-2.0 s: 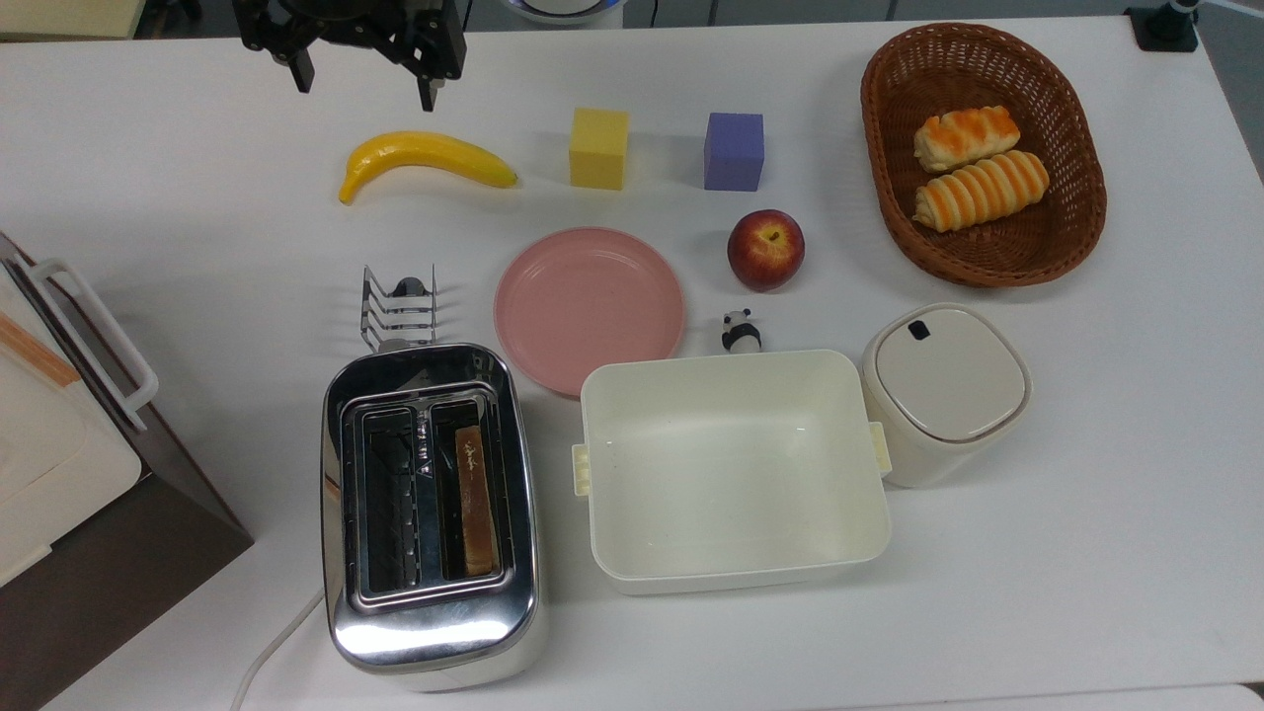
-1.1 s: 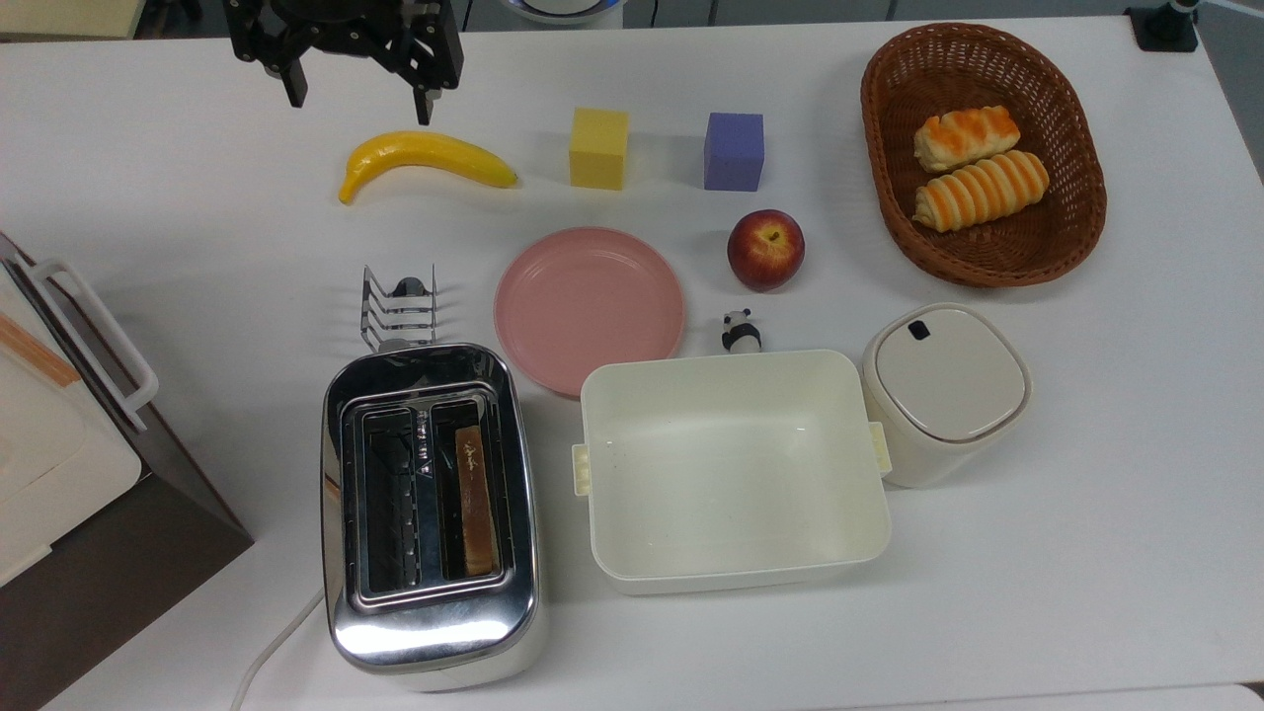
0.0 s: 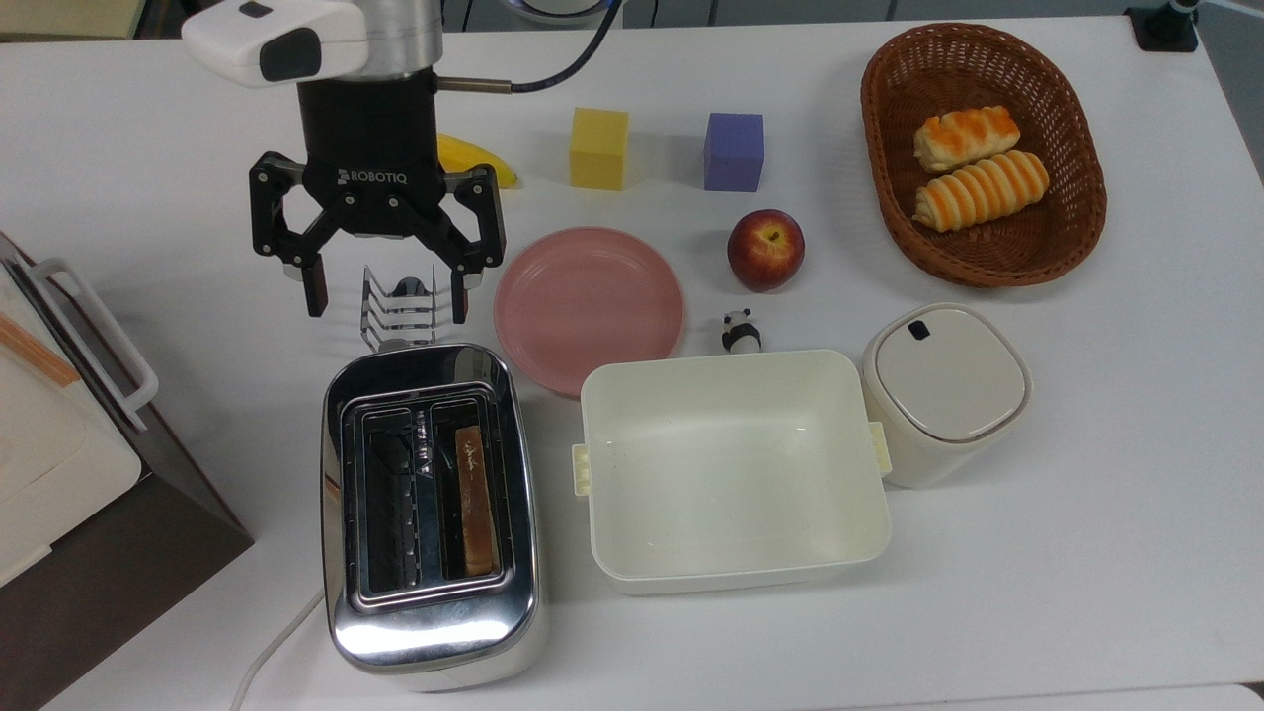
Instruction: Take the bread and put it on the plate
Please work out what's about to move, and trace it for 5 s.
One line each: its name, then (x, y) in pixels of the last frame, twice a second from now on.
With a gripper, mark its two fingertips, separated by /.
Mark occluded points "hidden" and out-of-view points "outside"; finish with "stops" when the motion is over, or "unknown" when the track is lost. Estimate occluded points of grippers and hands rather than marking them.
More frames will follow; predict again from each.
slice of bread: (478, 504) (478, 504) (478, 504) (478, 504) (478, 504) (478, 504) (472, 504) (466, 502) (444, 478) (433, 379) (437, 249)
gripper: (323, 311)/(453, 318) (350, 367)/(477, 371) (357, 392)/(481, 395) (401, 420)/(518, 418) (414, 429)/(528, 425) (407, 458)/(516, 454) (448, 469)/(474, 468) (451, 469)/(465, 469) (424, 434)/(437, 434) (414, 311)/(428, 312) (417, 184)/(431, 185)

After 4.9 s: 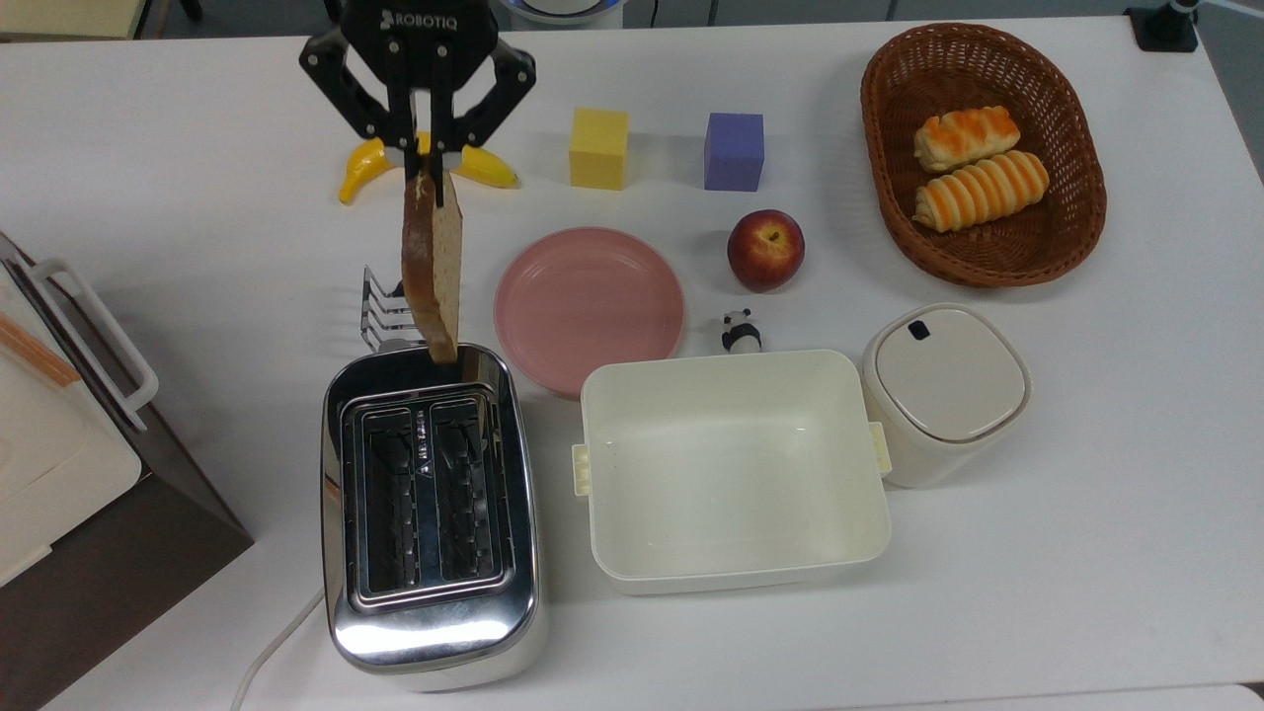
slice of bread: (433, 263) (457, 184) (511, 181) (520, 195) (543, 224) (554, 247) (567, 251) (534, 281) (511, 306) stops
gripper: (416, 197)/(431, 198) (438, 131)/(451, 132) (503, 141)/(515, 141) (510, 161)/(521, 160) (532, 192)/(542, 191) (543, 217)/(553, 216) (557, 219)/(567, 218) (533, 244)/(543, 243) (505, 271)/(515, 272) (505, 273)/(515, 274) (531, 272)/(541, 273)

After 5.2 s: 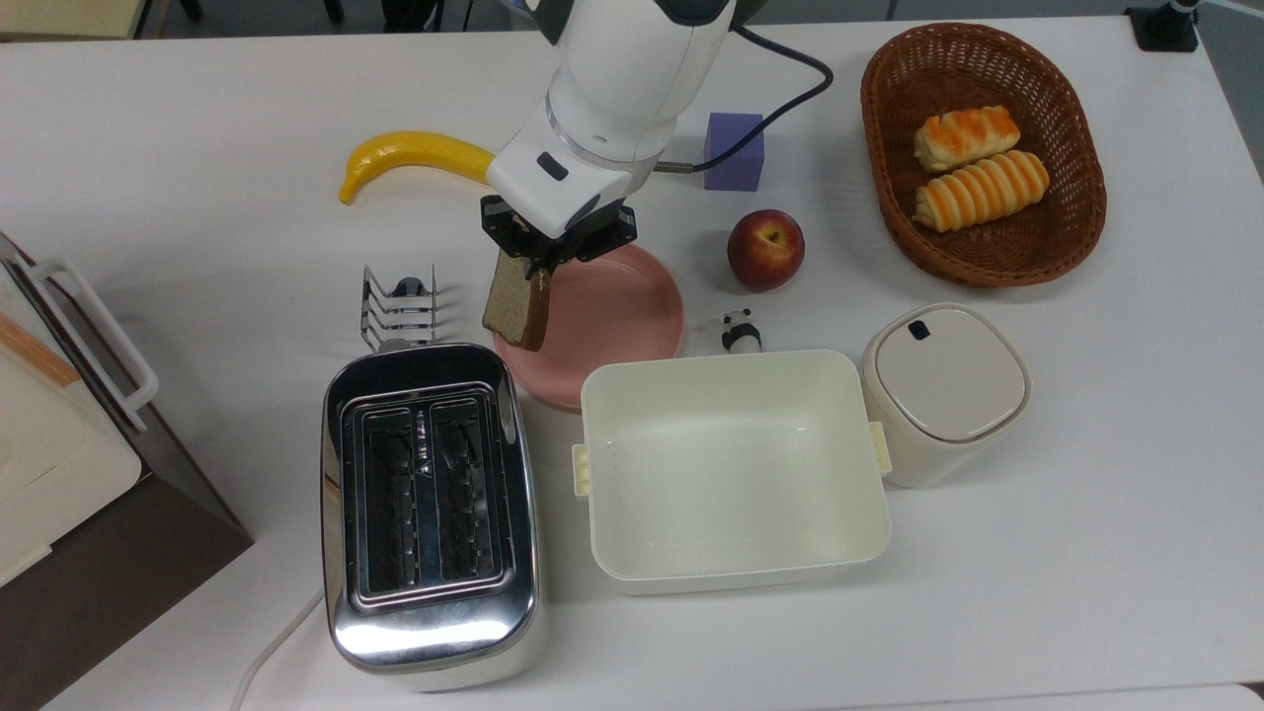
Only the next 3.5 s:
slice of bread: (517, 300) (531, 296) (568, 312) (591, 324) stops
gripper: (532, 272)/(541, 273) (525, 270)/(567, 273) (503, 262)/(598, 268) (534, 249)/(634, 254) (500, 163)/(609, 176) outside/(466, 30) outside/(427, 24) outside/(434, 21)

